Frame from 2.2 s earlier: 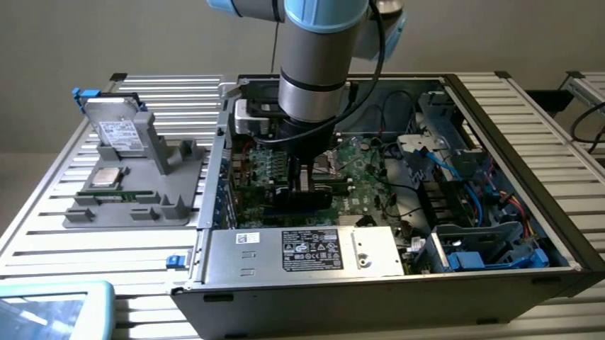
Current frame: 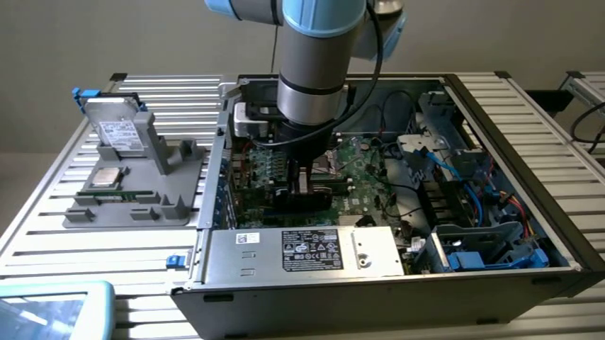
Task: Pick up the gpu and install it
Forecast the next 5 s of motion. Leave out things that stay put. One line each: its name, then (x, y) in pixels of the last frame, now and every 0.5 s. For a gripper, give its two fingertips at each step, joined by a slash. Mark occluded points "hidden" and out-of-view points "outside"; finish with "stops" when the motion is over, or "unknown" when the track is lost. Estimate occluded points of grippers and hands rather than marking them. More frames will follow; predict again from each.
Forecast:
gripper: (290, 195)/(291, 203) (290, 195)/(291, 203) (290, 190)/(292, 203) (291, 183)/(293, 199) (291, 175)/(293, 191) (291, 168)/(293, 184) (291, 168)/(293, 184) (291, 168)/(293, 184) (291, 169)/(293, 183) (291, 175)/(292, 178) (288, 177)/(288, 177)

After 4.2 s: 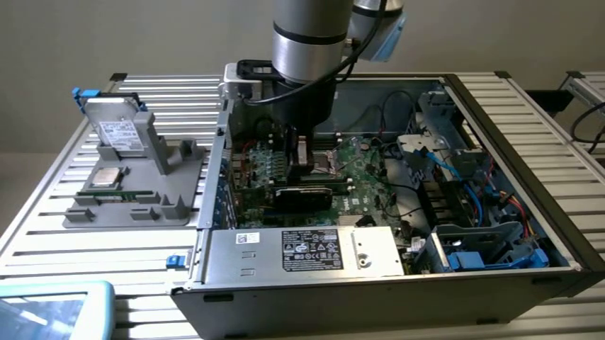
gripper: (291, 172)/(292, 181) (290, 176)/(290, 176) (288, 177)/(288, 178) (285, 179)/(285, 180) (281, 181)/(281, 181) (280, 181)/(280, 182) (278, 182)/(278, 182) (277, 183)/(277, 183) (277, 185)/(277, 185) (277, 185)/(277, 186) (277, 178)/(277, 178)

